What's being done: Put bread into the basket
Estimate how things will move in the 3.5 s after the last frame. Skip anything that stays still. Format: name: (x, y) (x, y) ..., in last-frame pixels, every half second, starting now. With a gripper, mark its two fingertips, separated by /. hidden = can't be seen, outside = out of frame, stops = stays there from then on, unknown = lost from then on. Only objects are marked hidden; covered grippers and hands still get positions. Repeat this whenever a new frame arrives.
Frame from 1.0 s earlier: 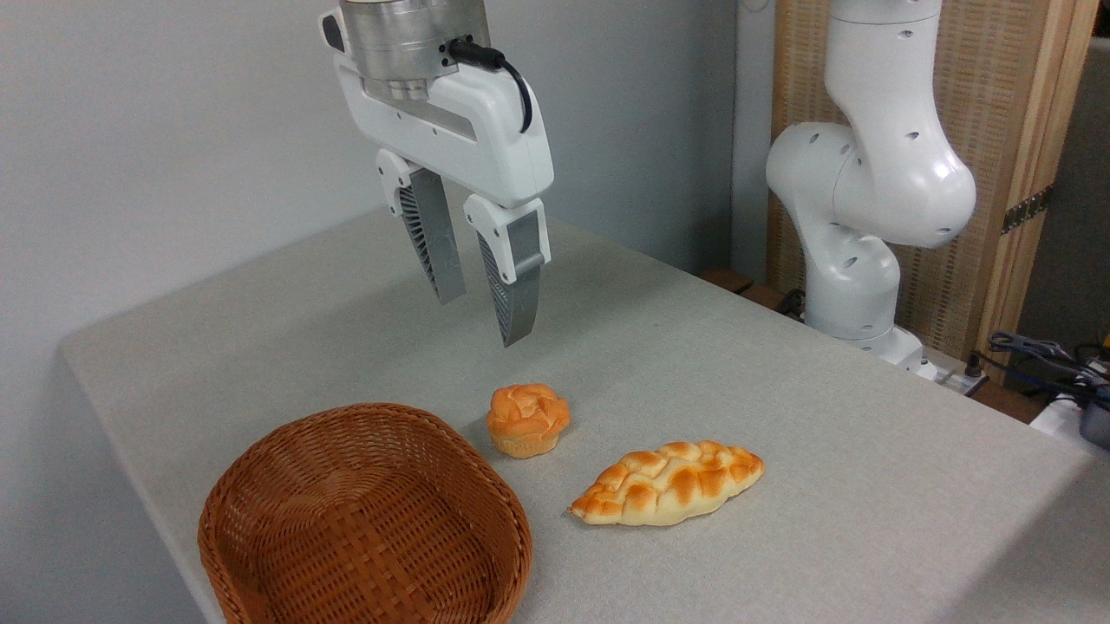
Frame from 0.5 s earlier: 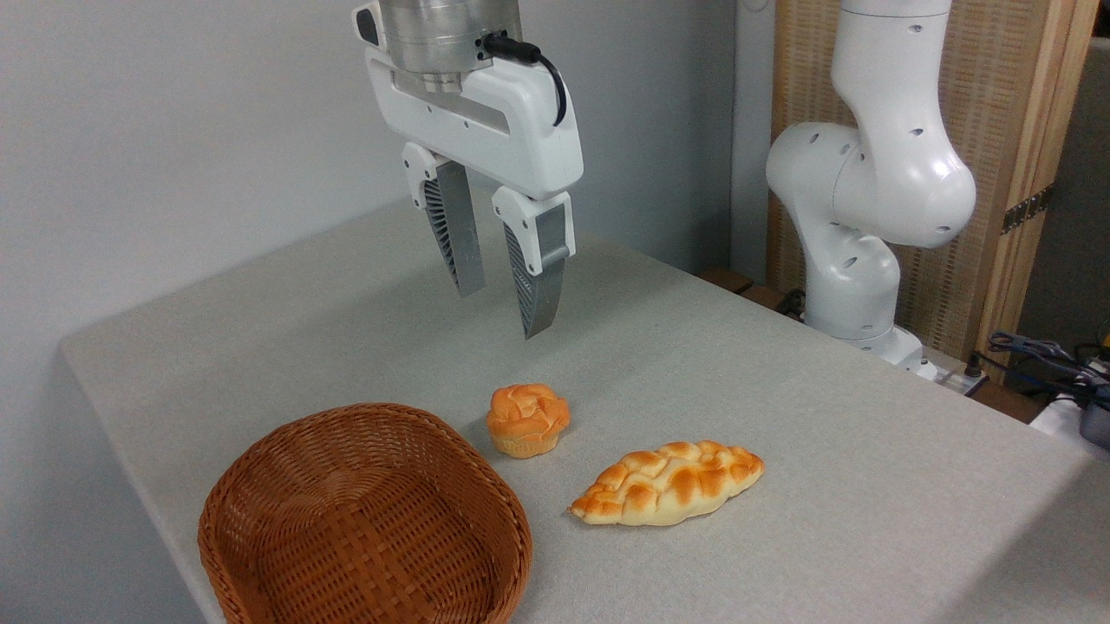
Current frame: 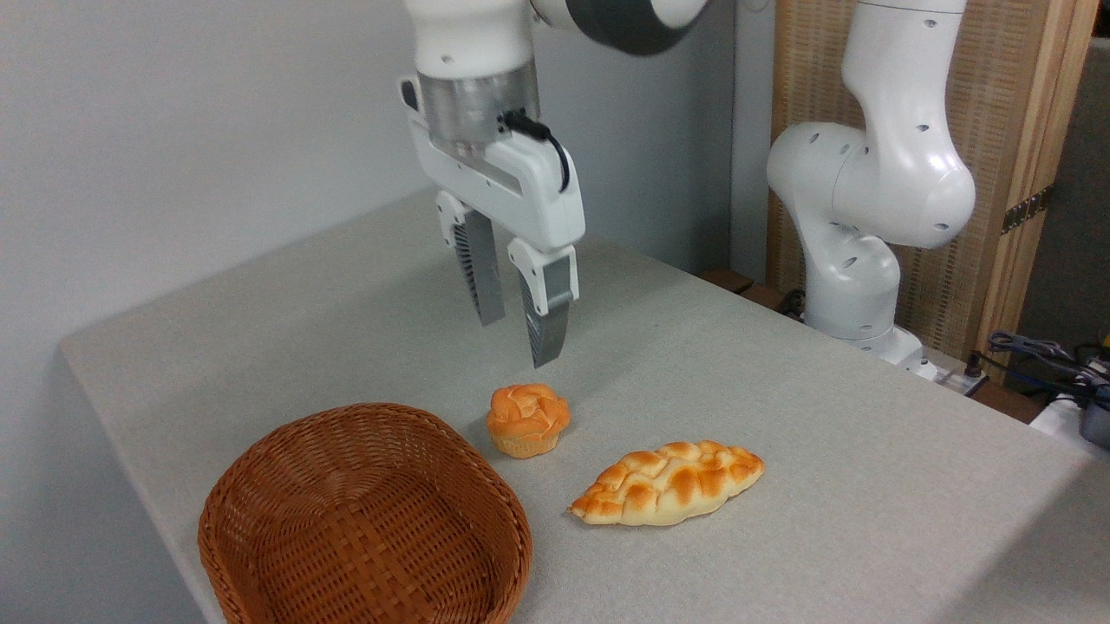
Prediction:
round orange bread roll: (527, 419) (527, 418) (527, 416) (449, 411) (350, 406) (330, 456) (340, 471) (340, 471)
robot gripper: (493, 319)/(546, 361) (503, 360)/(542, 392) (513, 401)/(538, 424) (437, 404)/(458, 424) (338, 397)/(359, 418) (323, 451)/(340, 473) (331, 392)/(369, 451) (434, 270)/(484, 312)

